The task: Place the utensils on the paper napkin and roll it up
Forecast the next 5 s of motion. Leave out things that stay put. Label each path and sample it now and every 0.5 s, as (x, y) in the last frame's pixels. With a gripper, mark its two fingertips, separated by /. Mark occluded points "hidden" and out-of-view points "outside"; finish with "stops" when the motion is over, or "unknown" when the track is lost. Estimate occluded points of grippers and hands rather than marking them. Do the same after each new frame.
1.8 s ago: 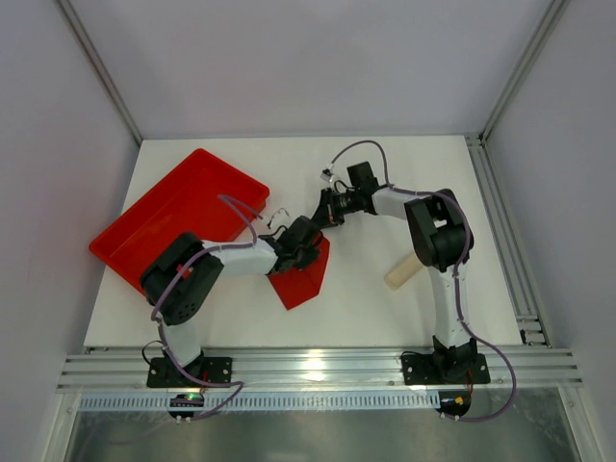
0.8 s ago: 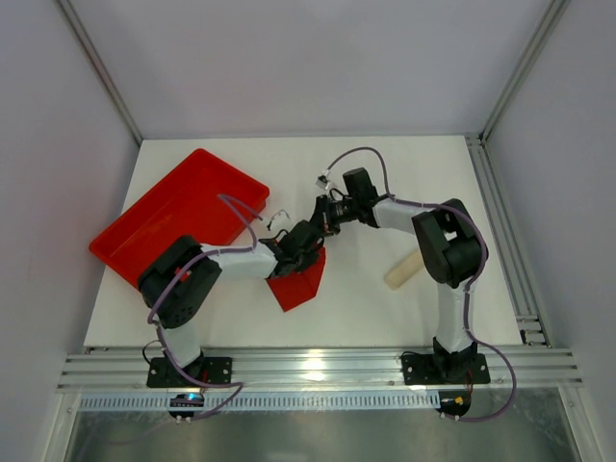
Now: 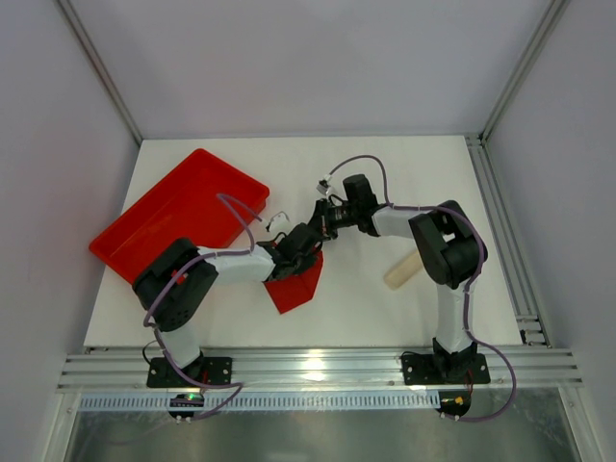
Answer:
robot's left gripper: (310, 260)/(310, 260) (310, 261)/(310, 261) (307, 265)/(307, 265) (306, 265)/(306, 265) (307, 266)/(309, 265) (307, 267)/(310, 266) (307, 262)/(309, 262) (303, 266)/(303, 266) (304, 268)/(305, 267) (298, 270)/(308, 268) (296, 269)/(306, 266)
robot's right gripper: (297, 242)/(297, 242) (298, 243)/(298, 243) (296, 248)/(296, 248) (297, 248)/(297, 248) (299, 250)/(299, 250) (301, 252)/(301, 252) stops

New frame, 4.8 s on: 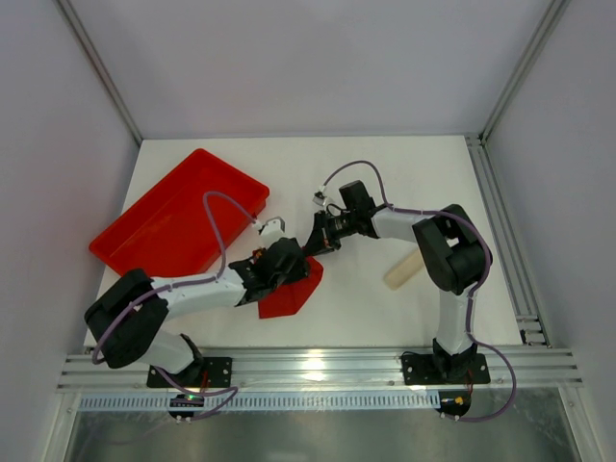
robot's left gripper: (296, 268)/(308, 265) (297, 279)/(297, 279) (295, 281)/(295, 281) (294, 283)/(294, 283) stops
robot's right gripper: (301, 256)/(301, 256) (302, 257)/(302, 257) (301, 256)/(301, 256) (300, 261)/(300, 261) (290, 265)/(290, 266) (286, 265)/(286, 265) (284, 269)/(285, 269) (285, 273)/(286, 273) (284, 274)/(291, 275) (287, 272)/(299, 272) (296, 287)/(308, 287)

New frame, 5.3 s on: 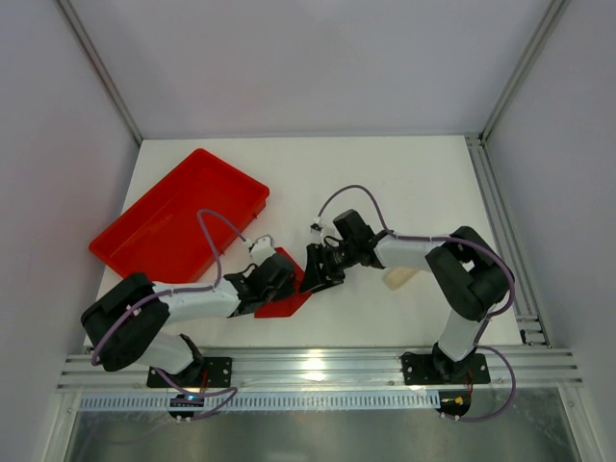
robot's left gripper: (291, 284)/(291, 284) (291, 284)/(291, 284) (291, 284)/(291, 284) (291, 284)/(291, 284) (291, 284)/(291, 284) (291, 284)/(291, 284) (291, 284)/(291, 284) (291, 283)/(291, 283) (289, 284)/(289, 284) (286, 284)/(286, 284) (288, 264)/(288, 264)
robot's right gripper: (300, 291)/(312, 291) (315, 276)/(325, 276) (338, 273)/(338, 273) (321, 265)/(321, 265) (310, 274)/(310, 274) (307, 277)/(307, 277) (304, 280)/(304, 280) (304, 285)/(304, 285) stops

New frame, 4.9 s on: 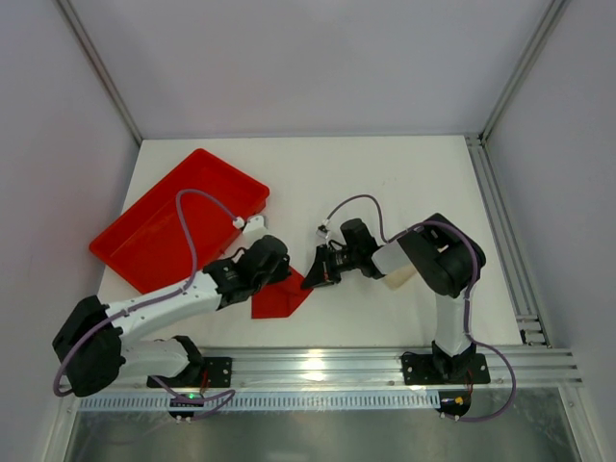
robot's left gripper: (287, 265)/(287, 265) (291, 269)/(291, 269) (283, 282)/(283, 282) stops
robot's right gripper: (302, 287)/(302, 287) (302, 287)/(302, 287) (302, 287)/(302, 287) (302, 287)/(302, 287) (305, 281)/(305, 281) (297, 281)/(297, 281) (289, 282)/(289, 282) (290, 280)/(290, 280) (289, 281)/(289, 281) (303, 284)/(303, 284) (303, 285)/(303, 285)

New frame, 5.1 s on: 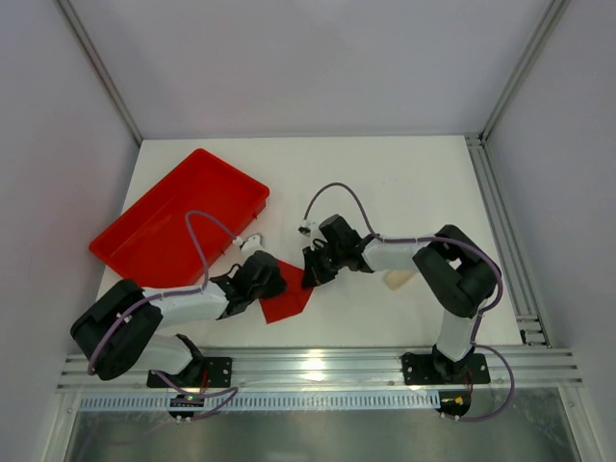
robot's left gripper: (284, 283)/(284, 283) (284, 283)/(284, 283) (285, 283)/(285, 283) (285, 283)/(285, 283) (285, 283)/(285, 283) (284, 283)/(284, 283) (281, 285)/(281, 285) (282, 285)/(282, 285) (276, 286)/(280, 285) (257, 289)/(268, 284) (240, 313)/(250, 306)

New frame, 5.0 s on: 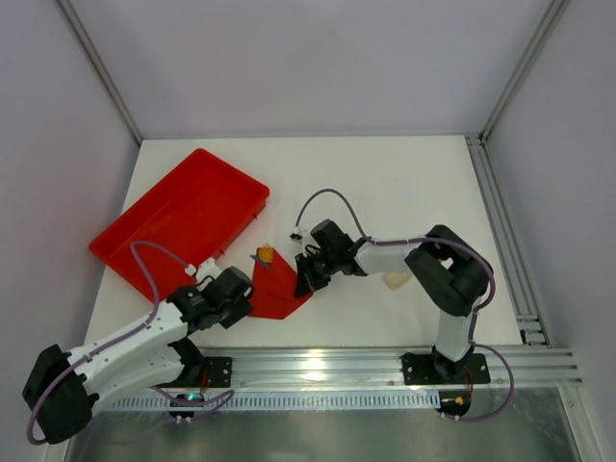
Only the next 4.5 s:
red paper napkin: (276, 286) (276, 286) (276, 286) (276, 286) (276, 286) (277, 284) (279, 278) (282, 273) stops
robot's left gripper: (240, 315)/(250, 308) (240, 319)/(248, 312) (246, 314)/(252, 308) (245, 313)/(250, 309) (247, 307)/(247, 307) (254, 296)/(254, 296) (273, 273)/(273, 273) (286, 262)/(286, 262) (287, 254)/(287, 254) (294, 256)/(294, 256)

